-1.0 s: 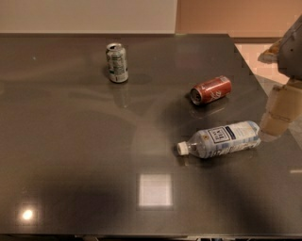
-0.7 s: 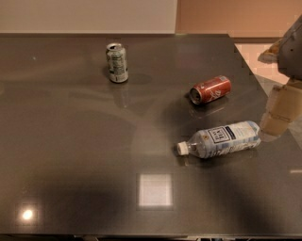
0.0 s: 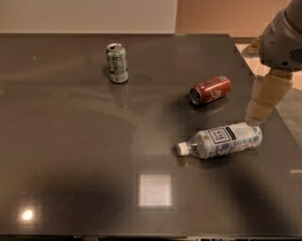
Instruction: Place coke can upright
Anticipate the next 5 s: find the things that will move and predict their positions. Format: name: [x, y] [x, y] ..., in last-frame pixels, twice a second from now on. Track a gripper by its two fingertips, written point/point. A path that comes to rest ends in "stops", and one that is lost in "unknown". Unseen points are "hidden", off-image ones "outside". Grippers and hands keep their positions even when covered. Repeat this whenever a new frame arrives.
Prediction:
red coke can: [211, 90] [211, 90] [211, 90] [211, 90] [211, 90] [211, 90] [211, 90] [210, 89] [208, 86] [202, 77] [191, 72]
robot gripper: [252, 123]/[243, 55] [239, 109]/[226, 53] [229, 100]/[213, 54] [227, 102]/[206, 59] [224, 104]/[200, 64] [220, 102]/[198, 72] [215, 101]/[197, 81] [211, 100]/[196, 85] [208, 96]/[193, 80] [201, 87]/[190, 70] [188, 81]/[183, 61]

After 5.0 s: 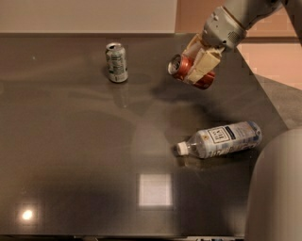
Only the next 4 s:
red coke can: [191, 72] [187, 76] [184, 82] [179, 83] [175, 85] [174, 86] [173, 87] [174, 88] [176, 88]
robot gripper: [188, 81]/[183, 61] [182, 83]/[180, 64] [179, 88]/[179, 68] [174, 88]/[176, 70] [170, 88]/[173, 72] [170, 89]/[173, 73] [169, 89]/[173, 74] [170, 92]/[173, 71] [170, 96]/[173, 69]

